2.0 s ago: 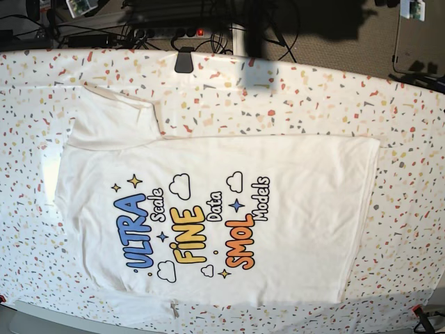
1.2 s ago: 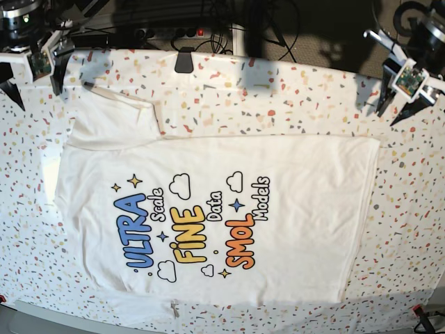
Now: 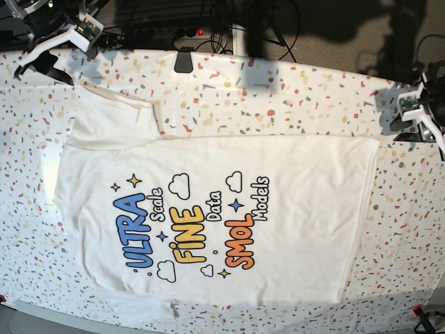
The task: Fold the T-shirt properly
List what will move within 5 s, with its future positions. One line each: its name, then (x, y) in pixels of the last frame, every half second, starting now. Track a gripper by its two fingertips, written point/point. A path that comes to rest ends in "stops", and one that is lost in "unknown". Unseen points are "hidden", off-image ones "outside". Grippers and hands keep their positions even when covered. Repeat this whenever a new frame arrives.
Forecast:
white printed T-shirt: (203, 212) (203, 212) (203, 212) (204, 213) (204, 213) (204, 213) (204, 214) (204, 214) (205, 215) (205, 217) (206, 225)
robot's left gripper: (396, 140)/(394, 130) (359, 147)/(358, 136) (364, 144)/(365, 134) (368, 139)/(368, 138) (367, 139)/(367, 138) (367, 138)/(367, 138) (367, 138)/(367, 138) (367, 138)/(367, 138) (366, 138)/(366, 138) (367, 153)/(367, 153) (369, 179)/(369, 178)
robot's right gripper: (99, 51)/(81, 78) (102, 50)/(83, 77) (102, 50)/(83, 77) (102, 63)/(81, 89) (101, 79)/(81, 100) (128, 81)/(111, 103) (120, 85)/(104, 105) (111, 89)/(95, 108) (106, 99)/(105, 99) (107, 109)/(107, 110) (100, 161)/(99, 162)

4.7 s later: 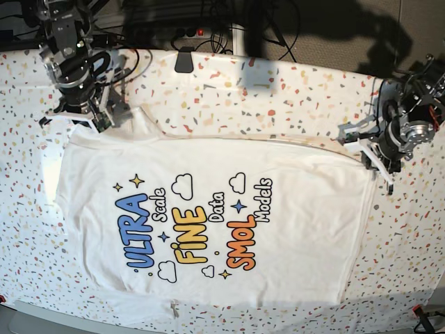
white printed T-shirt: (206, 218) (205, 229) (205, 241) stops
robot's left gripper: (369, 168)/(369, 168) (360, 186)/(360, 185) (364, 213)/(364, 212) (345, 215)/(345, 215) (345, 216)/(345, 216) (354, 232)/(354, 231) (359, 232)/(358, 231) (359, 232)/(358, 231) (361, 258)/(352, 240) (359, 257)/(349, 237) (329, 213)/(323, 191)
robot's right gripper: (101, 124)/(100, 125) (98, 183)/(97, 183) (88, 213)/(87, 213) (117, 224)/(116, 224) (114, 238)/(113, 239) (107, 239)/(106, 239) (99, 240)/(98, 240) (112, 240)/(89, 256) (112, 239)/(89, 254) (125, 229)/(104, 248) (129, 176)/(112, 198)

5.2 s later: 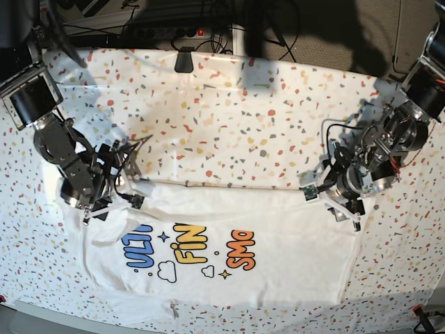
white printed T-shirt: (204, 244) (205, 244) (205, 244) (205, 244) (207, 237) (211, 209) (215, 182) (221, 165) (224, 159) stops
robot's left gripper: (331, 209)/(326, 187) (340, 208)/(335, 187) (339, 204)/(334, 187) (336, 194)/(336, 193) (341, 181)/(341, 181) (352, 157)/(352, 156) (367, 123)/(367, 123) (369, 102)/(369, 102) (365, 94)/(364, 94) (368, 101)/(365, 89) (376, 112)/(369, 94)
robot's right gripper: (124, 166)/(114, 193) (121, 168)/(114, 194) (120, 173)/(117, 183) (114, 174)/(113, 175) (116, 166)/(115, 167) (111, 123)/(111, 124) (116, 88)/(116, 89) (110, 66)/(110, 66) (78, 75)/(78, 75) (91, 74)/(91, 75) (96, 83)/(96, 83)

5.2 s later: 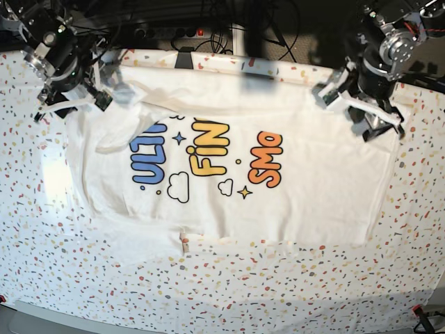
robot's left gripper: (365, 133)/(356, 115) (409, 228)/(385, 225) (408, 227)/(382, 228) (386, 221)/(363, 216) (373, 266)/(355, 253) (382, 250)/(368, 246) (365, 210)/(351, 207) (347, 205)/(334, 206) (373, 223)/(358, 219) (358, 208)/(344, 205) (356, 223)/(342, 221)
robot's right gripper: (95, 86)/(82, 106) (90, 135)/(69, 147) (95, 147)/(72, 153) (103, 155)/(79, 159) (116, 201)/(82, 207) (114, 208)/(79, 213) (121, 194)/(87, 201) stops

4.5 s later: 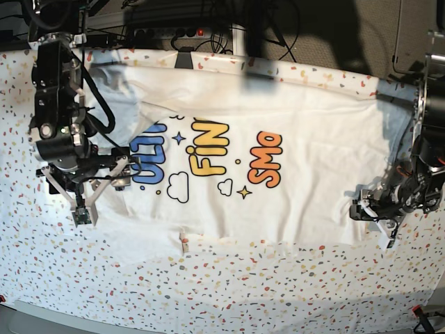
robot's left gripper: (358, 208)/(344, 205) (356, 223)/(342, 221) (358, 228)/(344, 226) (383, 205)/(368, 204) (368, 217)/(354, 217) (364, 220)/(350, 220) (362, 218)/(348, 220) (381, 227)/(365, 228) (357, 213)/(343, 213) (352, 225)/(351, 225) (356, 227)/(355, 227)
robot's right gripper: (123, 194)/(88, 201) (123, 194)/(88, 201) (122, 193)/(87, 200) (121, 191)/(87, 198) (121, 189)/(87, 196) (121, 189)/(87, 196) (121, 188)/(87, 195) (120, 186)/(86, 193) (120, 182)/(86, 190) stops

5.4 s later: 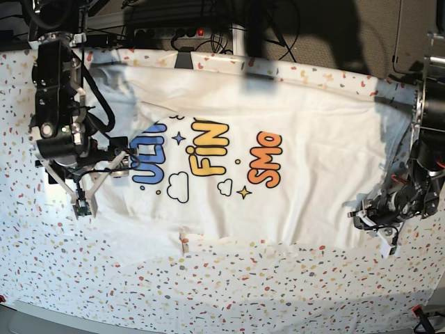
white printed T-shirt: (224, 159) (224, 159) (224, 159) (224, 159) (223, 160) (220, 162) (218, 168) (223, 166) (230, 151) (230, 141) (222, 129)
robot's left gripper: (363, 224)/(355, 224) (357, 215)/(348, 217) (350, 215)/(349, 215) (350, 215)/(349, 215) (350, 215)/(350, 215) (352, 222)/(352, 222) (348, 233)/(348, 233) (382, 234)/(381, 234) (402, 215)/(402, 215) (415, 190)/(415, 190) (405, 156)/(405, 156)
robot's right gripper: (119, 181)/(86, 188) (119, 179)/(85, 186) (113, 188)/(80, 195) (107, 230)/(78, 229) (108, 204)/(82, 203) (94, 204)/(93, 204) (103, 224)/(102, 224) (110, 213)/(108, 213) (80, 204)/(78, 205) (79, 190)/(77, 191) (88, 142)/(86, 143)

